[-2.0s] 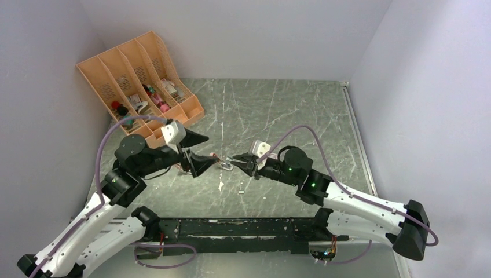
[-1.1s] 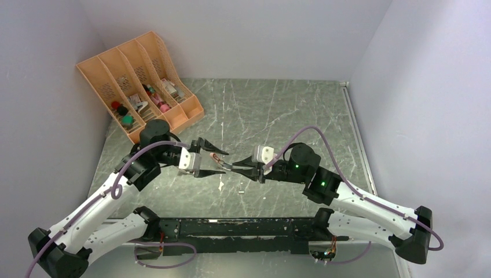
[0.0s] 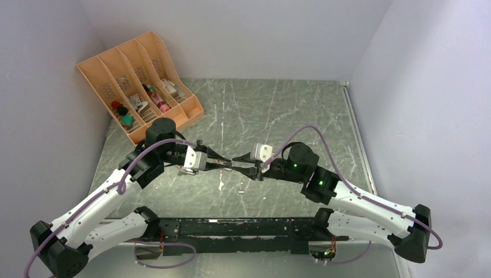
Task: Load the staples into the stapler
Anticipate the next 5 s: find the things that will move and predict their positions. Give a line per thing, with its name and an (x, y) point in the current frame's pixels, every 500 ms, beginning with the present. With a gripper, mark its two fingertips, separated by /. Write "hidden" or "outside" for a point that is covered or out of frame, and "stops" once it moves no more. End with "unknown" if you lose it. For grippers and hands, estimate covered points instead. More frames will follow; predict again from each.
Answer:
small silver staple strip: (231, 164) (232, 155) (233, 146) (233, 144) (233, 145) (233, 147) (233, 147) (232, 147) (233, 148) (235, 155) (236, 161)
robot's left gripper: (231, 163)/(230, 167) (231, 158)/(231, 161) (232, 145)/(232, 148) (232, 142)/(232, 145) (232, 144)/(232, 147) (232, 147)/(232, 150) (232, 147)/(232, 150) (232, 141)/(232, 156) (222, 126)/(227, 155) (214, 117)/(226, 141) (215, 120)/(226, 143)
robot's right gripper: (230, 167)/(232, 159) (237, 165)/(243, 146) (240, 154)/(245, 140) (236, 148)/(240, 137) (233, 149)/(236, 139) (232, 149)/(233, 144) (232, 148)/(232, 147) (230, 149)/(230, 148) (232, 146)/(232, 145) (237, 155)/(238, 155) (239, 166)/(239, 165)

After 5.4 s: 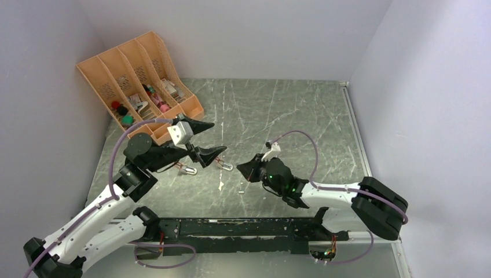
small silver staple strip: (236, 167) (229, 179) (220, 187) (216, 192) stops
robot's left gripper: (215, 124)/(226, 146) (212, 126)/(225, 146) (211, 126)/(225, 145) (211, 125)/(225, 145) (211, 125)/(224, 145) (210, 125)/(224, 146) (210, 126)/(223, 146) (206, 124)/(222, 142) (198, 121)/(218, 133) stops
robot's right gripper: (238, 166)/(239, 166) (231, 178)/(231, 178) (220, 188)/(220, 188) (216, 191)/(216, 191) (216, 193)/(217, 193) (217, 193)/(218, 194) (218, 192)/(222, 193) (215, 181)/(220, 180) (235, 177)/(238, 170) (247, 192)/(247, 183) (246, 197)/(245, 189)

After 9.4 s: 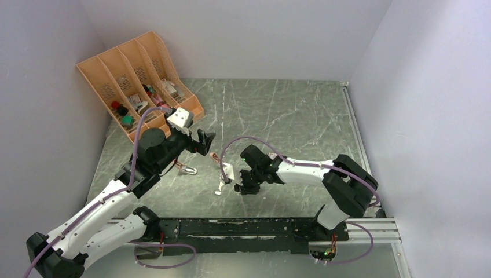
robot's left gripper: (193, 121)/(214, 132) (193, 121)/(214, 132) (185, 120)/(207, 128) (193, 131)/(210, 134) (216, 155)/(226, 155) (229, 160)/(235, 160) (231, 154)/(235, 154) (232, 153)/(234, 154) (233, 153)/(234, 153) (233, 152)/(233, 152) (231, 146)/(231, 146)
robot's right gripper: (241, 194)/(241, 189) (241, 193)/(241, 190) (240, 189)/(240, 186) (239, 182)/(239, 180) (242, 166)/(242, 163) (240, 155)/(240, 152) (235, 155)/(235, 152) (234, 154)/(234, 152) (234, 155)/(234, 152) (233, 159)/(234, 149) (239, 155)/(244, 141)

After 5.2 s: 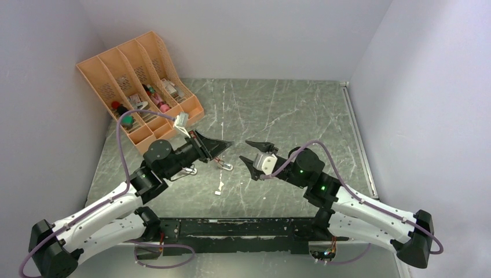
small silver staple strip: (233, 143) (236, 146) (236, 146) (235, 146) (235, 146) (235, 150) (232, 156) (230, 159) (228, 162) (227, 160) (228, 156)
robot's left gripper: (230, 143)/(230, 143) (233, 145)/(233, 145) (233, 144)/(233, 145) (234, 145)/(234, 145) (231, 144)/(236, 147) (211, 131)/(221, 145) (215, 137)/(222, 163) (228, 150)/(228, 173) (229, 159)/(228, 169) (228, 163)/(228, 164) (228, 163)/(228, 164)
robot's right gripper: (239, 155)/(245, 142) (237, 155)/(241, 141) (234, 153)/(237, 141) (234, 146)/(235, 142) (235, 145)/(236, 142) (236, 150)/(238, 147) (232, 160)/(233, 156) (229, 164)/(229, 160) (228, 164)/(228, 160) (228, 164)/(228, 160) (227, 178)/(230, 146)

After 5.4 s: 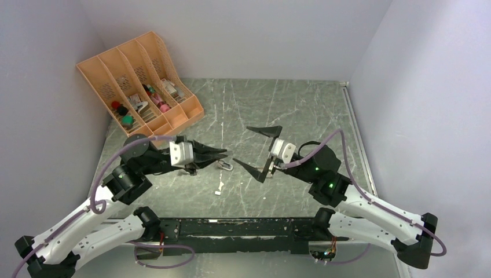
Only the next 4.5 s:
small silver staple strip: (228, 153) (229, 146) (229, 140) (229, 141) (229, 141) (228, 141) (233, 143) (237, 145) (238, 145) (243, 148)
robot's left gripper: (227, 153)/(227, 154) (221, 138)/(221, 139) (225, 138)/(225, 139) (225, 138)/(225, 139) (226, 140)/(226, 141) (226, 137)/(228, 146) (213, 128)/(221, 145) (200, 122)/(212, 138) (201, 121)/(214, 136) (202, 125)/(219, 134)
robot's right gripper: (233, 157)/(246, 128) (237, 154)/(249, 125) (234, 146)/(238, 131) (229, 147)/(231, 136) (229, 144)/(230, 139) (229, 142)/(229, 140) (234, 142)/(235, 140) (239, 147)/(240, 143) (239, 146)/(241, 143) (242, 148)/(247, 142)

